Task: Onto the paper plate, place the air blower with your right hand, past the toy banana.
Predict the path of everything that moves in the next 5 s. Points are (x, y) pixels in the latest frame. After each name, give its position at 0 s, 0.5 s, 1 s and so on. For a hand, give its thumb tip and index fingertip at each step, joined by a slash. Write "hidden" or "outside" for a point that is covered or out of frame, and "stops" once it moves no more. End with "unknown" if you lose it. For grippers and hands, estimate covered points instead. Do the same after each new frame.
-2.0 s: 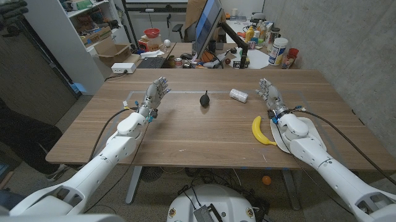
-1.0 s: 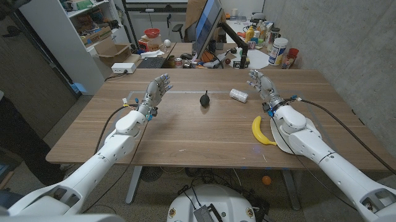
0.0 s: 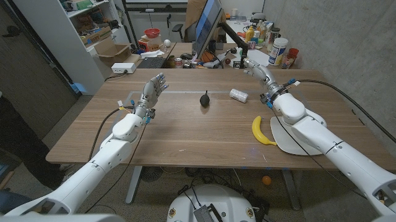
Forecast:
left robot hand: (151, 80)/(161, 74) (142, 81)/(153, 74) (137, 83)/(148, 75) stops
right robot hand: (251, 65)/(244, 59) (243, 59)/(238, 49) (232, 53)/(235, 46) (221, 50)/(227, 43) (210, 49)/(218, 40) (204, 52)/(212, 41) (202, 56)/(211, 43) (202, 62)/(212, 49) (203, 67)/(215, 56) (204, 73)/(217, 62) (204, 78)/(218, 68)

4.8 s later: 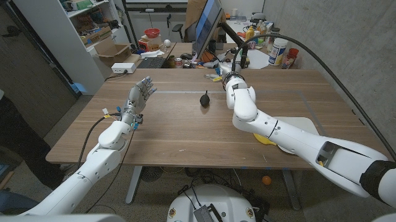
right robot hand: (205, 76)/(218, 65) (202, 80)/(218, 72) (201, 86)/(217, 77) (201, 91)/(216, 81) (201, 95)/(216, 85) (202, 98)/(216, 88) (201, 100)/(215, 91) (201, 102)/(214, 93) (201, 102)/(212, 95) stops

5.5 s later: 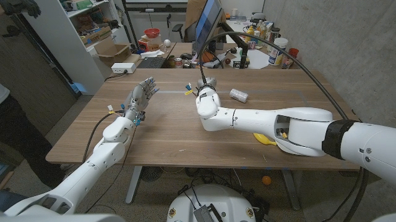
black rubber air blower: hidden hidden hidden (217, 84) (223, 83) (228, 81) (233, 80) (239, 79) (248, 82) (257, 85) (268, 90)
left robot hand: (140, 84)/(152, 78) (140, 84)/(152, 77) (141, 84)/(153, 77) (142, 83)/(154, 76) (144, 82)/(156, 76) (146, 82)/(158, 76) (148, 81)/(159, 75) (150, 81)/(161, 74) (151, 80)/(162, 75) (153, 80)/(164, 75) (155, 80)/(166, 75)
right robot hand: (202, 96)/(209, 91) (205, 90)/(210, 86) (211, 88)/(215, 83) (217, 86)/(220, 81) (224, 85)/(225, 79) (230, 84)/(229, 77) (236, 83)/(234, 75) (243, 82)/(239, 74) (252, 85)/(248, 77) (261, 88)/(256, 80) (273, 93)/(268, 85)

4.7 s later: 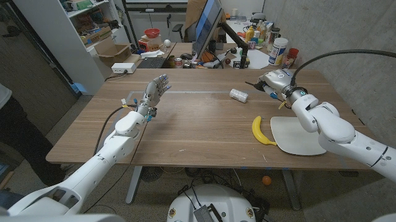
black rubber air blower: (260, 86) (274, 93) (286, 100) (297, 105) (298, 113) (293, 118) (290, 123) (290, 125) stops
left robot hand: (154, 80)/(165, 75) (156, 80)/(167, 75) (158, 79)/(169, 74) (159, 79)/(170, 74) (160, 78)/(171, 74) stops
right robot hand: (265, 89)/(259, 81) (278, 96)/(273, 88) (291, 102)/(287, 94) (301, 107)/(297, 99) (302, 115)/(298, 107) (298, 120)/(293, 112) (295, 125)/(290, 117) (293, 127)/(289, 119) (292, 129)/(288, 121) stops

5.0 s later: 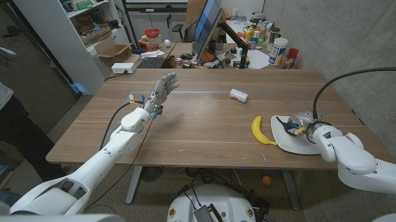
right robot hand: (290, 131)/(290, 121) (290, 130)/(290, 120) (290, 129)/(292, 117) (289, 127)/(294, 114) (289, 121)/(295, 107) (285, 113)/(291, 99) (279, 106)/(284, 92) (273, 101)/(279, 87) (269, 95)/(276, 81) (267, 88)/(272, 75) (262, 84)/(267, 72)

